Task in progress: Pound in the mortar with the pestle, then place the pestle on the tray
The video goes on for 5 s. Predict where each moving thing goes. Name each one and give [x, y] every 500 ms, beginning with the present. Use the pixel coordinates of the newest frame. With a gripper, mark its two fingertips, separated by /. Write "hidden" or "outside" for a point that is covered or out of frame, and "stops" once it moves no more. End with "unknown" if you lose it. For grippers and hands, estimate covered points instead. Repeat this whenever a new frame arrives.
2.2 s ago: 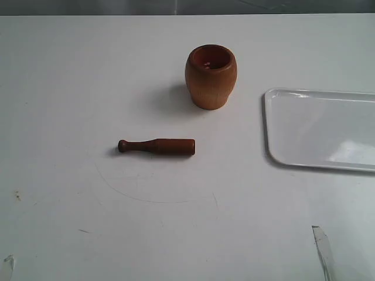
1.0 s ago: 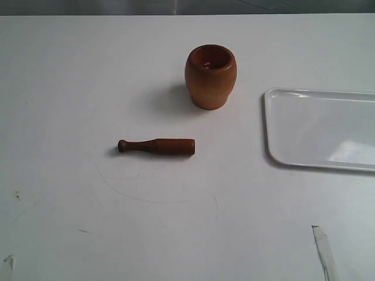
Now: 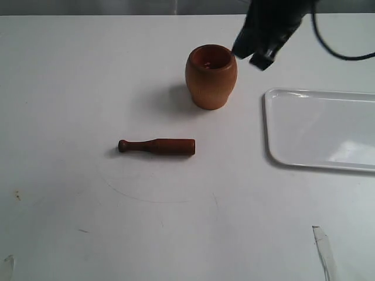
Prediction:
brown wooden pestle: [157, 146] [157, 146] [157, 146] [157, 146] [151, 128] [169, 64] [202, 22] [219, 28] [219, 16] [220, 15] [221, 14]
robot's right gripper: [234, 56]/[234, 56] [165, 122]/[165, 122] [133, 141]/[134, 121] [132, 151]/[139, 126] [146, 146]/[148, 135] outside outside [210, 32]/[222, 28] outside [200, 34]/[212, 30] outside

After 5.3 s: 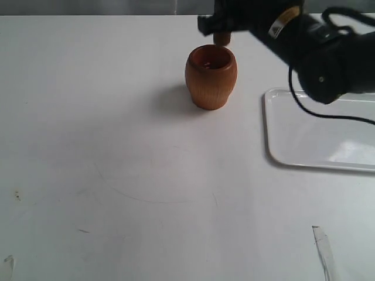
brown wooden pestle: [222, 13] [218, 23] [214, 33] [247, 40] [335, 43] [348, 106] [326, 124] [321, 127] [318, 138] [316, 149] [316, 149]
robot's right gripper: outside [211, 0]/outside [202, 35]/[214, 31] outside outside [321, 102]/[331, 94] [303, 120]/[312, 112] [296, 103]/[331, 76] outside outside outside

